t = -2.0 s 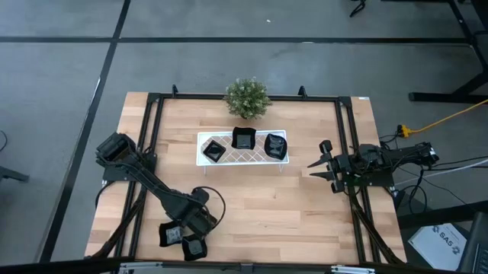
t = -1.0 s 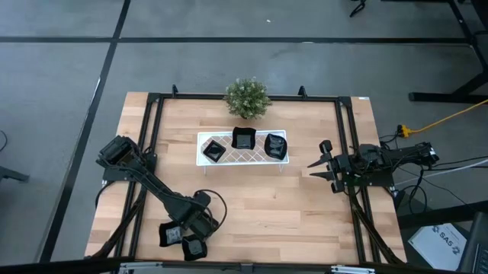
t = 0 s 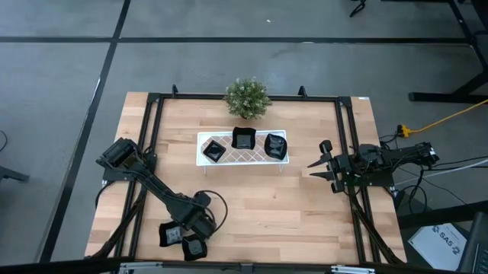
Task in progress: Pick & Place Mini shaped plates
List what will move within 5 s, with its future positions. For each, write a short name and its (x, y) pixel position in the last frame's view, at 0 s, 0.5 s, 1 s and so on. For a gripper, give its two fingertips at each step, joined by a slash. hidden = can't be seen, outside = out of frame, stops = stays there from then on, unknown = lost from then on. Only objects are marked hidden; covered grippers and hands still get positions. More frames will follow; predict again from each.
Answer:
black teardrop-shaped mini plate: (199, 202) (204, 205) (209, 208) (215, 210) (222, 212) (229, 206) (233, 195) (248, 181) (262, 161) (265, 146) (271, 139)
robot's left gripper: (197, 214)/(200, 217) (196, 213)/(197, 213) (203, 216)/(203, 217) (214, 218)/(214, 218) (220, 222)/(220, 222) (223, 215)/(223, 215) (226, 204)/(226, 204) (238, 190)/(238, 190) (250, 166)/(250, 166) (255, 149)/(255, 149) (259, 140)/(259, 140)

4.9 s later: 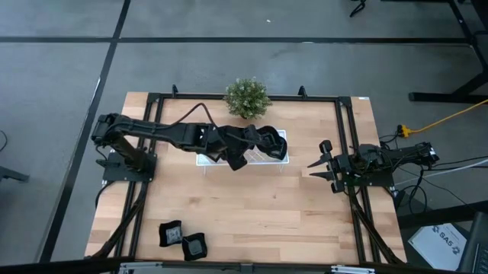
black teardrop-shaped mini plate: (268, 139) (277, 140) (277, 141) (281, 141) (283, 142) (283, 143) (280, 142) (278, 146) stops
robot's left gripper: (257, 141)/(257, 141) (268, 140)/(268, 140) (267, 142)/(267, 142) (271, 142)/(271, 142) (271, 143)/(271, 143) (271, 146)/(271, 146) (267, 144)/(267, 144) (268, 147)/(267, 147) (266, 148)/(264, 149) (260, 148)/(258, 151) (238, 165)/(236, 168)

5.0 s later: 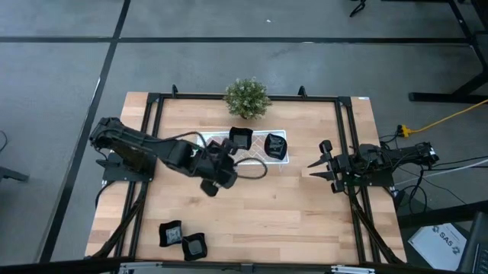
robot's left gripper: (238, 165)/(236, 168) (220, 186)/(218, 189) (206, 207)/(205, 210) (196, 220)/(195, 223) (190, 228)/(190, 231) (179, 235)/(180, 238) (175, 252)/(176, 255) (174, 248)/(176, 256) (173, 248)/(175, 257) (170, 245)/(172, 252) (170, 244)/(171, 246)

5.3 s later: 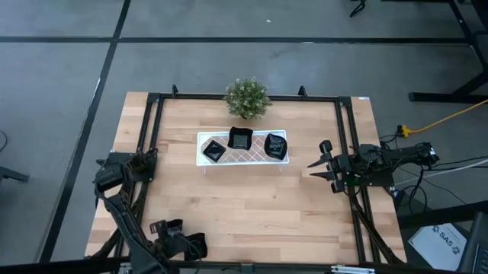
black flared square mini plate: (172, 231) (175, 221) (192, 206) (208, 185) (224, 160) (239, 137) stops
robot's left gripper: (171, 244)/(171, 244) (175, 233)/(175, 233) (190, 220)/(190, 220) (204, 195)/(204, 195) (219, 163)/(219, 163) (230, 148)/(230, 148) (235, 146)/(235, 146) (237, 147)/(237, 147) (238, 145)/(238, 147) (237, 146)/(237, 150) (225, 170)/(226, 175)

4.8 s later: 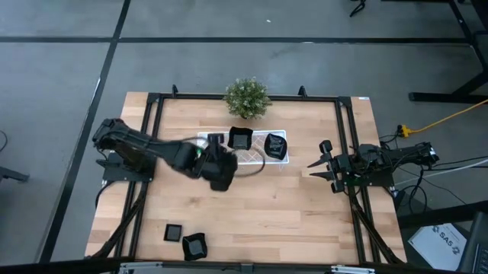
small black square mini plate: (173, 233) (173, 233) hidden hidden hidden (173, 233) (173, 233) (173, 232) (172, 232) (174, 230) (174, 219)
robot's left gripper: (232, 155)/(232, 159) (221, 183)/(221, 188) (214, 205)/(214, 209) (207, 219)/(207, 223) (182, 241)/(182, 246) (167, 242)/(167, 247) (171, 240)/(171, 244) (174, 239)/(174, 244) (174, 240)/(174, 242) (176, 240)/(176, 240) (174, 226)/(174, 226)

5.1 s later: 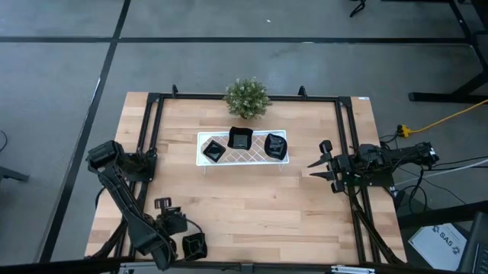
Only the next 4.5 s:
small black square mini plate: (173, 215) (184, 199) (195, 182) (207, 165) (213, 152) stops
robot's left gripper: (174, 221)/(174, 221) (187, 209)/(187, 209) (196, 195)/(196, 195) (206, 173)/(206, 173) (209, 159)/(209, 159) (210, 155)/(210, 155) (212, 154)/(212, 154) (212, 156)/(212, 156) (213, 154)/(212, 157) (214, 160)/(212, 164)

